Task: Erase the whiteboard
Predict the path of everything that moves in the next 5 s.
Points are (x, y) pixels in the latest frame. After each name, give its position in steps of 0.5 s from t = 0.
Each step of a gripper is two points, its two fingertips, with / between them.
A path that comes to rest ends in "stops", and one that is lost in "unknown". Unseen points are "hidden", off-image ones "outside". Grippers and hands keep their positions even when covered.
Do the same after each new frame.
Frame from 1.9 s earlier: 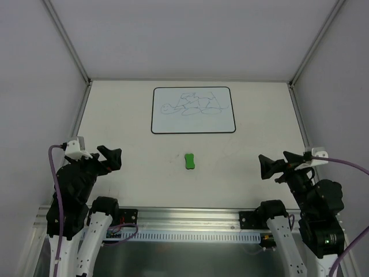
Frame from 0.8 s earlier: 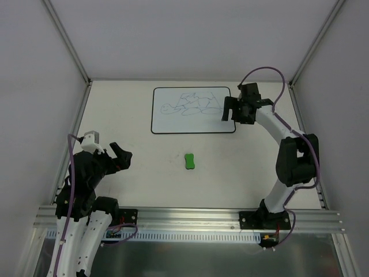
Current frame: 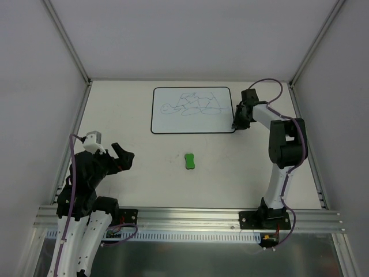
black-framed whiteboard: (193, 110) (193, 121) (194, 128) (194, 129) (194, 129) (194, 129) (194, 129) (194, 129) (192, 133) (185, 156) (184, 159)
green bone-shaped eraser: (190, 161) (190, 161) (189, 163) (189, 163) (189, 163) (189, 163) (187, 164) (170, 159) (149, 151) (140, 151) (143, 152)
robot's left gripper: (114, 157)/(133, 153) (119, 155)/(137, 151) (148, 159)/(167, 158) (174, 152)/(194, 152) (180, 159)/(196, 159) (183, 160)/(194, 160) (187, 161)/(193, 161) (171, 156)/(176, 156) (143, 150)/(148, 148) (138, 148)/(144, 146) (140, 149)/(145, 148)
robot's right gripper: (233, 128)/(236, 129) (230, 151)/(230, 151) (229, 173)/(229, 173) (224, 165)/(238, 169) (227, 161)/(245, 167) (228, 165)/(247, 170) (227, 165)/(246, 169) (207, 154)/(220, 153) (185, 163)/(195, 157) (173, 192)/(178, 186) (198, 152)/(210, 148)

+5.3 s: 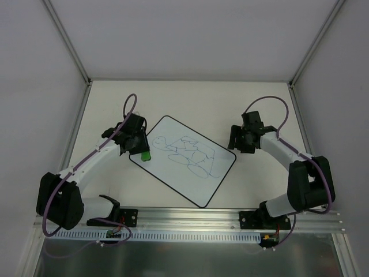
black-framed whiteboard: (184, 159) (183, 159) (182, 159) (181, 159) (181, 159) (181, 159) (181, 159) (180, 159) (179, 159) (180, 159) (173, 159)
green bone-shaped eraser: (145, 153) (157, 148) (173, 147) (196, 152) (187, 147) (181, 143) (191, 145) (169, 140) (161, 141) (175, 151) (145, 147)
robot's left gripper: (143, 150)/(148, 149) (153, 146)/(159, 145) (168, 144)/(173, 145) (202, 151)/(207, 153) (175, 143)/(180, 143) (171, 138)/(176, 138) (204, 150)/(208, 152) (155, 136)/(160, 136) (167, 142)/(172, 142) (169, 150)/(174, 149) (138, 146)/(143, 144)
robot's right gripper: (228, 148)/(241, 151) (231, 155)/(237, 156) (234, 155)/(234, 155) stops

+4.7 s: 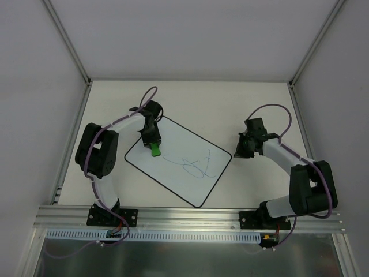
black-framed whiteboard: (179, 159) (170, 158) stops
green bone-shaped eraser: (155, 149) (138, 145) (141, 144) (142, 144) (140, 142) (152, 138) (158, 143) (174, 156) (162, 158) (152, 155) (177, 165)
robot's left gripper: (153, 148)/(158, 147) (137, 144)/(141, 142) (139, 143)/(144, 142) (144, 144)/(149, 143) (137, 141)/(141, 139) (146, 137)/(151, 136) (160, 141)/(165, 140) (170, 154)/(175, 155) (165, 157)/(170, 157) (147, 153)/(152, 152) (180, 164)/(185, 165)
robot's right gripper: (235, 156)/(235, 156) (233, 154)/(233, 154) (221, 159)/(228, 160) (223, 157)/(223, 157) stops

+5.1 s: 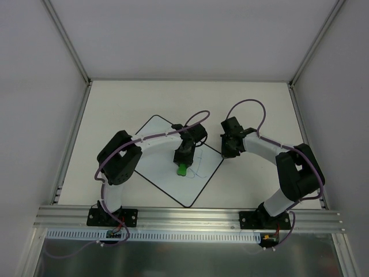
green bone-shaped eraser: (183, 168) (174, 162) (190, 163) (196, 163) (193, 162) (192, 161) (192, 161) (194, 158) (200, 154) (205, 161) (190, 149)
robot's left gripper: (181, 165)/(186, 166) (157, 158)/(163, 157) (193, 162)/(198, 163) (193, 160)/(198, 160) (183, 159)/(197, 161) (184, 160)/(197, 162) (188, 158)/(198, 159) (190, 158)/(195, 159) (197, 147)/(203, 148) (203, 158)/(208, 159) (188, 148)/(193, 148)

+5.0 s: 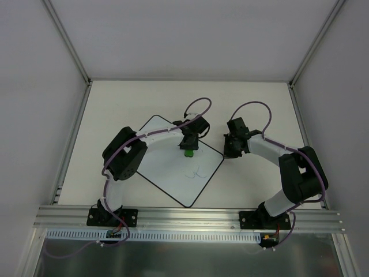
green bone-shaped eraser: (190, 149) (198, 150) (198, 154) (188, 157) (195, 170) (186, 169) (198, 172) (184, 173) (180, 173) (199, 176) (194, 173)
robot's left gripper: (188, 148)/(193, 148) (197, 148)/(202, 149) (195, 152)/(200, 152) (179, 153)/(184, 153) (200, 172)/(205, 173) (177, 168)/(183, 168) (201, 172)/(207, 173) (182, 172)/(187, 172) (172, 170)/(177, 171) (199, 174)/(204, 176) (189, 172)/(195, 172)

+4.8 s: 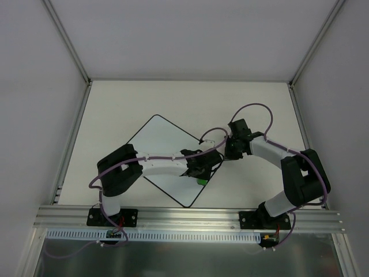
green bone-shaped eraser: (204, 177) (179, 168) (198, 172) (212, 176) (186, 166) (170, 158) (195, 168) (211, 176) (206, 176) (203, 179) (195, 184)
robot's left gripper: (201, 175)/(206, 176) (177, 166)/(182, 166) (197, 169)/(202, 170) (211, 174)/(216, 175) (185, 166)/(190, 167) (167, 156)/(172, 156) (200, 162)/(205, 163) (210, 174)/(216, 175) (200, 174)/(206, 175) (201, 178)/(207, 179) (194, 182)/(199, 184)
robot's right gripper: (224, 159)/(224, 159) (225, 159)/(225, 159) (226, 158)/(226, 158) (227, 156)/(228, 156) (224, 150)/(238, 152) (230, 147)/(247, 149) (234, 151)/(253, 153) (236, 152)/(255, 155) (235, 154)/(253, 157) stops

